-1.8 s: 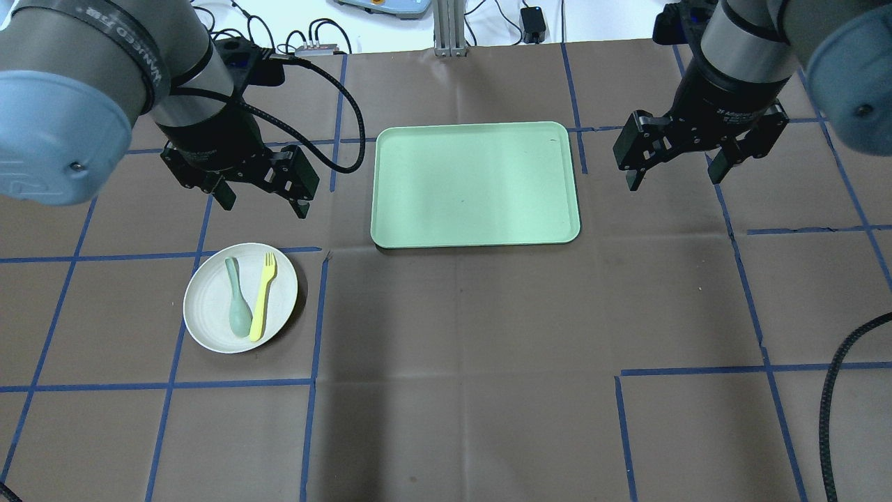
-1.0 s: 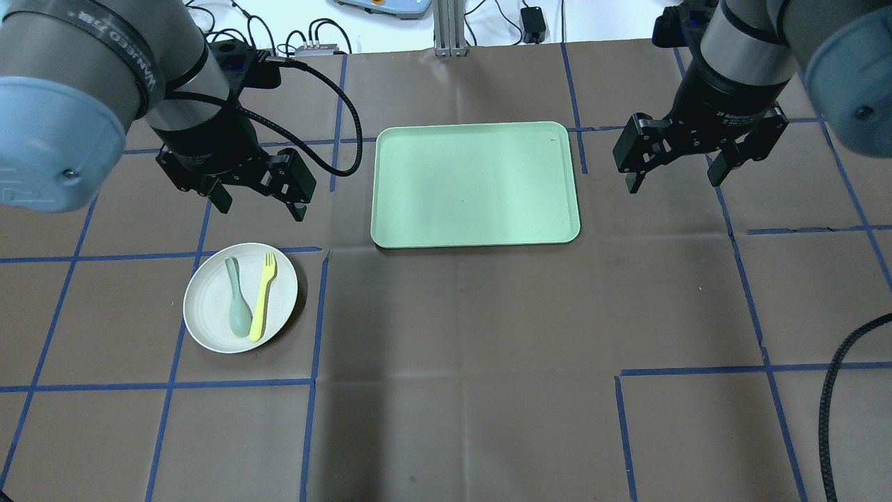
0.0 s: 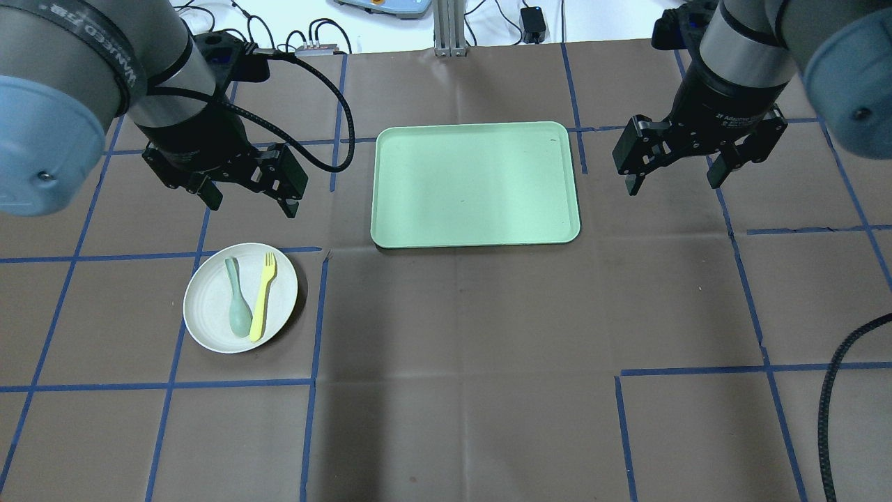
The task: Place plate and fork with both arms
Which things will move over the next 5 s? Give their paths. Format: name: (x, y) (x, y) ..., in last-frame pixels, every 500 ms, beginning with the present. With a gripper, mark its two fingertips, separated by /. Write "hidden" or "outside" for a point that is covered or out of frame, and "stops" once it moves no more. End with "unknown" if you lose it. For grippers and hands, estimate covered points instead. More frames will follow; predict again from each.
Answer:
white round plate: (241, 297) (241, 297) (241, 297) (241, 297) (241, 297) (241, 297) (241, 297) (241, 297) (248, 291) (265, 274) (283, 257)
yellow plastic fork: (262, 296) (262, 296) (262, 296) (262, 296) (262, 296) (262, 296) (262, 296) (262, 296) (268, 289) (286, 272) (303, 255)
pale green spoon: (237, 298) (237, 298) (237, 298) (237, 298) (237, 298) (237, 298) (237, 298) (237, 298) (243, 292) (261, 276) (279, 260)
robot's left gripper: (221, 205)/(291, 211) (208, 216)/(278, 221) (166, 231)/(238, 237) (130, 285)/(191, 288) (123, 308)/(176, 308) (150, 299)/(196, 298) (166, 302)/(208, 298) (185, 300)/(205, 298) (197, 295)/(200, 294) (194, 287)/(196, 286) (225, 266)/(227, 265)

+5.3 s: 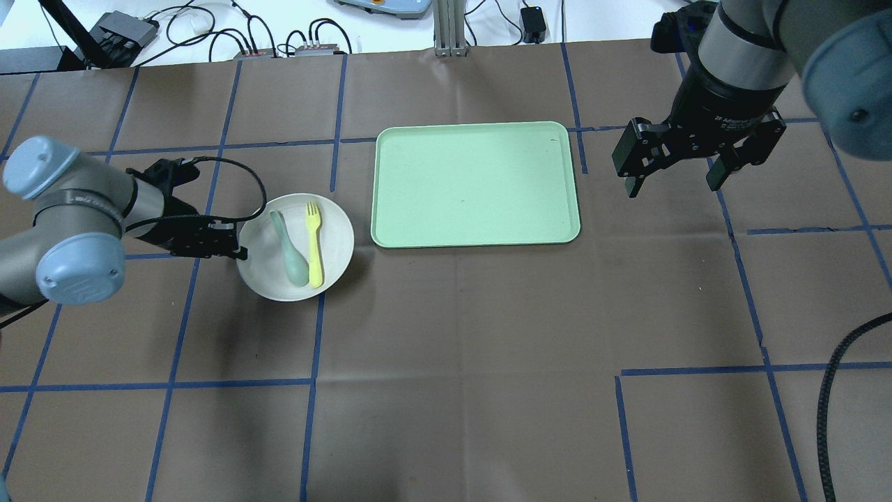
white round plate: (294, 247) (356, 213) (418, 179) (450, 164) (458, 166) (463, 169) stops
yellow plastic fork: (314, 244) (373, 210) (432, 177) (463, 163) (470, 166) (476, 169) stops
pale green spoon: (290, 250) (350, 216) (410, 183) (442, 168) (449, 170) stops
robot's left gripper: (278, 230)/(280, 229) (361, 181)/(363, 181) (390, 169)/(391, 168) (402, 170)/(404, 169) (408, 173)/(410, 173) (412, 175)/(414, 174) (410, 178)/(428, 174) (369, 168)/(417, 159) (270, 193)/(338, 189) (210, 237)/(282, 239) (188, 240)/(259, 239)
robot's right gripper: (633, 190)/(708, 184) (633, 190)/(708, 184) (633, 190)/(708, 184) (633, 190)/(708, 184) (633, 190)/(708, 184) (633, 190)/(708, 184) (633, 190)/(708, 184) (633, 190)/(708, 184) (633, 190)/(707, 184) (633, 179)/(708, 173) (586, 152)/(657, 146)

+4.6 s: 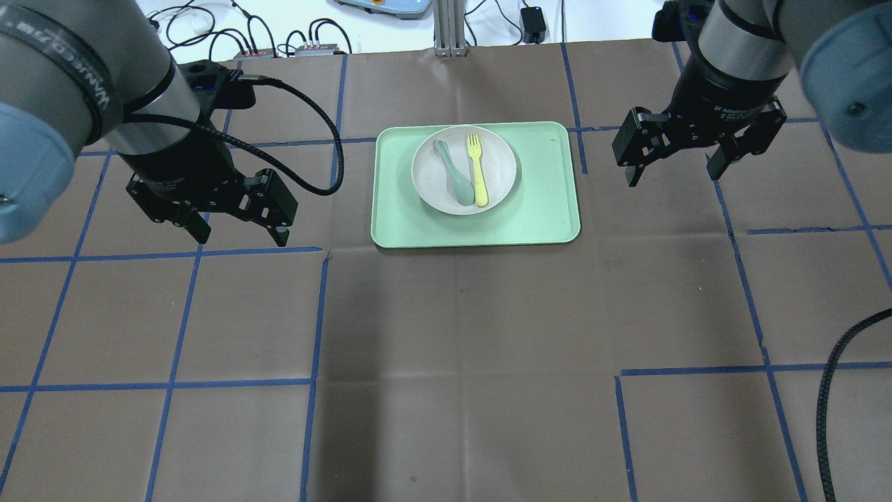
robot's left gripper: (198, 240)/(269, 241) (188, 236)/(259, 235) (190, 222)/(260, 221) (189, 224)/(259, 222) (188, 223)/(258, 222) (189, 224)/(259, 222) (191, 225)/(260, 223) (192, 239)/(261, 237) (195, 236)/(263, 235) (187, 240)/(256, 240) (181, 238)/(251, 238)
robot's right gripper: (630, 173)/(704, 169) (558, 141)/(626, 136) (478, 122)/(539, 116) (458, 131)/(512, 126) (466, 153)/(500, 150) (466, 159)/(495, 156) (468, 162)/(495, 159) (470, 168)/(497, 165) (471, 171)/(494, 169) (474, 171)/(491, 169) (477, 168)/(486, 168)

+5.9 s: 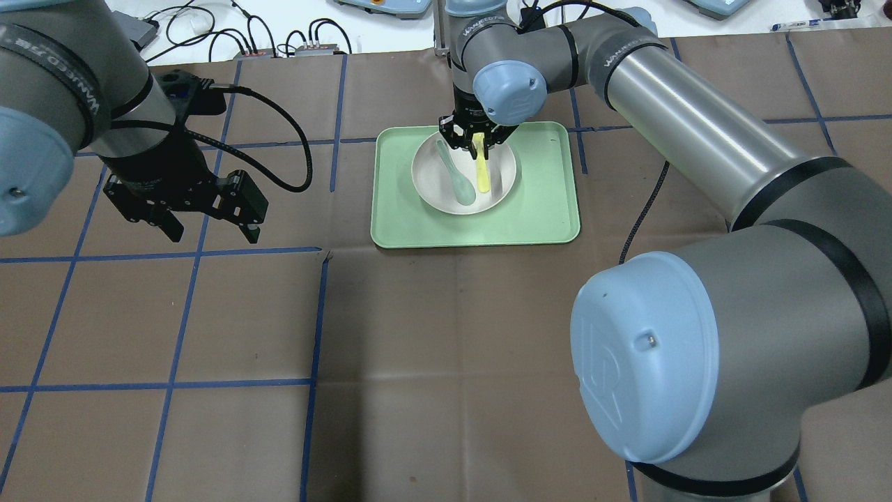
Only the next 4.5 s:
yellow plastic fork: (481, 156) (506, 157) (537, 168) (544, 174) stops
robot's right gripper: (479, 154)/(488, 154) (515, 156)/(524, 155) (536, 168)/(545, 168) (532, 162)/(555, 162) (529, 139)/(579, 139) (562, 129)/(622, 125) (603, 140)/(673, 135) (639, 194)/(715, 190) (626, 204)/(702, 202) (624, 201)/(700, 198)

